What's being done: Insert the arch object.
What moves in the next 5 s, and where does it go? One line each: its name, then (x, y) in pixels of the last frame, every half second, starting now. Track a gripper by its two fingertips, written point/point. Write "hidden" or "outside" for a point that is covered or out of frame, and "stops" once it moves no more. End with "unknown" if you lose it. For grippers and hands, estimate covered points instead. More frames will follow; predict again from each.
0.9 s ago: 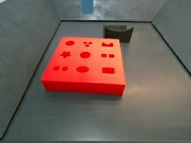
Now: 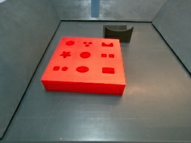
blue arch peg: (95, 5) (100, 8) (101, 12) (102, 15) (110, 17) (115, 20) (115, 23) (113, 28) (111, 30) (108, 32) (109, 37)
robot gripper: outside (105, 2)/(98, 1) (105, 11)/(99, 9) (105, 16)/(100, 13) (113, 16)/(110, 14) (116, 20)/(115, 17) (116, 23)/(115, 20) (114, 28)/(113, 25) (111, 30)/(110, 27) (108, 33)/(108, 29) (109, 37)/(108, 34)

